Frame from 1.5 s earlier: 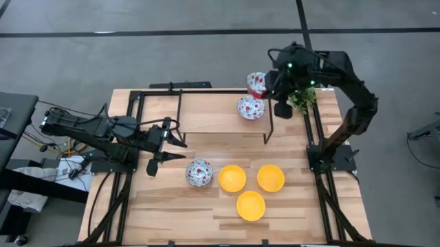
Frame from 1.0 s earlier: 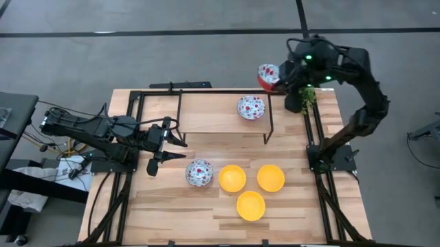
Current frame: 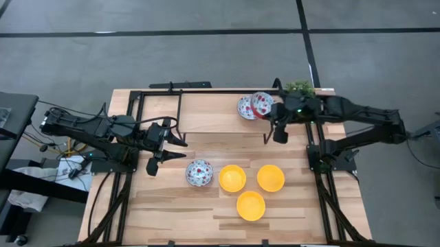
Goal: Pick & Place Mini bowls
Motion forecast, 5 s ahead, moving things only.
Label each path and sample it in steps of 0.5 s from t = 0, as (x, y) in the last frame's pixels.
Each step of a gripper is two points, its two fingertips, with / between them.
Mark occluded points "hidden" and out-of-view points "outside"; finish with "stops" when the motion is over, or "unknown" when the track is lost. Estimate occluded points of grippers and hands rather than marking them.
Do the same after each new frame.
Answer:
red floral patterned bowl: (263, 106) (258, 106) (253, 107) (251, 107) stops
robot's right gripper: (262, 118)/(262, 117) (252, 119)/(252, 119) (251, 120)/(251, 120) (252, 118)/(252, 118) (252, 117)/(252, 117) (252, 117)/(252, 117) (251, 117)/(251, 116) stops

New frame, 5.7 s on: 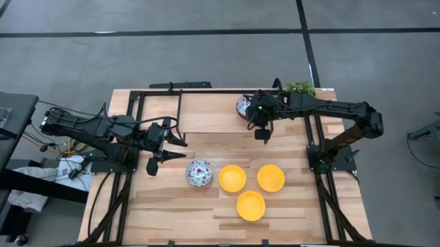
robot's right gripper: (250, 120)/(250, 117) (250, 120)/(250, 117) (250, 119)/(250, 115) (250, 122)/(250, 112) (249, 115)/(249, 106) (253, 119)/(253, 111) (255, 111)/(257, 104) (252, 115)/(255, 109) (253, 118)/(256, 112) stops

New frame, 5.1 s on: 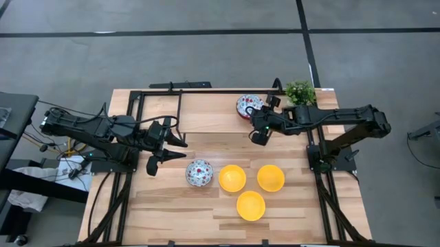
robot's right gripper: (252, 119)/(255, 113) (254, 116)/(257, 110) (254, 116)/(257, 110) (254, 118)/(256, 112) (251, 115)/(253, 108) (249, 110)/(252, 104) (250, 115)/(252, 109) (250, 116)/(252, 109) (249, 116)/(251, 110) (250, 113)/(252, 107) (258, 100)/(261, 94)

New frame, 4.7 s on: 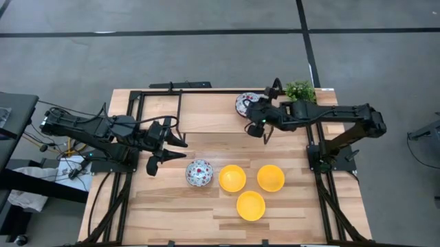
robot's left gripper: (189, 147)/(187, 155) (193, 150)/(192, 158) (191, 166)/(188, 173) (190, 180)/(186, 186) (192, 178)/(188, 184) (193, 179)/(190, 185) (192, 184)/(190, 187) (192, 185)/(191, 186) (192, 186)/(192, 186) (193, 182)/(193, 182) (193, 182)/(193, 182)
robot's right gripper: (250, 109)/(253, 103) (265, 104)/(268, 97) (266, 133)/(267, 126) (262, 140)/(262, 133) stops

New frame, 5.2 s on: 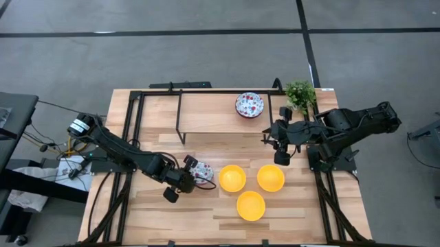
red floral patterned bowl: (200, 173) (200, 171) (200, 169) (200, 171) (198, 175) (196, 179) (196, 179) (196, 178) (195, 176) (197, 171) (203, 161)
robot's left gripper: (193, 181)/(193, 182) (193, 181)/(193, 181) (193, 177)/(193, 177) (194, 179)/(194, 179) (194, 179)/(194, 179) (194, 180)/(194, 180) (188, 186)/(186, 190) (190, 186)/(186, 192) (189, 188)/(188, 189) (191, 181)/(191, 181) (197, 167)/(197, 167)
robot's right gripper: (261, 140)/(262, 133) (261, 140)/(262, 133) (261, 140)/(262, 133) (261, 140)/(262, 133) (255, 145)/(256, 138) (243, 162)/(243, 155) (243, 162)/(243, 155) (243, 162)/(243, 155) (244, 162)/(243, 155) (244, 161)/(244, 154) (232, 155)/(232, 148)

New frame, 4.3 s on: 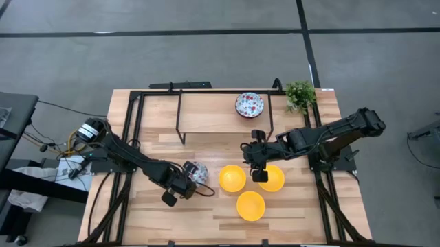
red floral patterned bowl: (195, 175) (200, 165) (206, 154) (212, 144) (213, 149) (213, 155) (214, 158) (215, 157) (216, 156) (219, 156) (223, 153)
robot's left gripper: (188, 186)/(188, 186) (192, 171)/(192, 172) (205, 157)/(205, 157) (210, 158)/(210, 158) (211, 164)/(211, 164) (210, 167)/(210, 168) (209, 169)/(209, 169) (210, 167)/(210, 167) (210, 165)/(210, 165) (214, 164)/(214, 164) (217, 163)/(216, 164)
robot's right gripper: (244, 162)/(244, 155) (237, 159)/(237, 152) (225, 142)/(225, 135) (224, 130)/(227, 124) (224, 141)/(227, 136) (224, 146)/(228, 141) (225, 153)/(229, 148) (225, 152)/(229, 148) (228, 152)/(232, 148) (228, 150)/(232, 146) (229, 145)/(230, 145)

